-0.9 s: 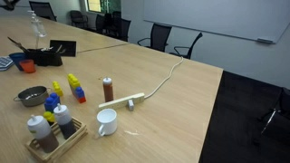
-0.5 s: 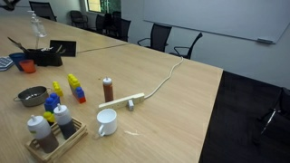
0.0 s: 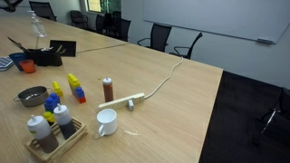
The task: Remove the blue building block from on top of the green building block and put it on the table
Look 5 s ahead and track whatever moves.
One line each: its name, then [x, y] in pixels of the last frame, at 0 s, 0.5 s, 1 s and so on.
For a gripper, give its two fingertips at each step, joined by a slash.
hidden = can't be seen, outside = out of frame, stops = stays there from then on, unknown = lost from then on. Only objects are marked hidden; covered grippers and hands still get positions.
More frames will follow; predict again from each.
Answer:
gripper: outside [1, 88]/outside [9, 88]/outside [17, 89]/[5, 80] [44, 93]/[26, 86] [52, 103]/[32, 97] [53, 103]/[34, 97] [59, 104]/[40, 99] [60, 105]/[45, 101] [58, 103]/[51, 101] [58, 102]/[51, 101]

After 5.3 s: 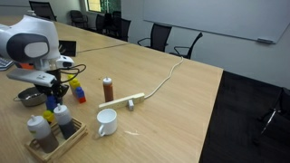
blue building block: [53, 102] [50, 99] [42, 102] [46, 101] [37, 96] [17, 101] [9, 107] [12, 109] [15, 111] stops
gripper: [58, 102]/[51, 101] [55, 100]/[48, 99] [46, 102]/[39, 101] [49, 102]/[42, 101] [48, 96]/[40, 95] [19, 100]/[10, 99] [13, 112]/[4, 111] [18, 114]/[9, 114] [23, 111]/[8, 110] [27, 105]/[3, 104] [24, 102]/[0, 100]

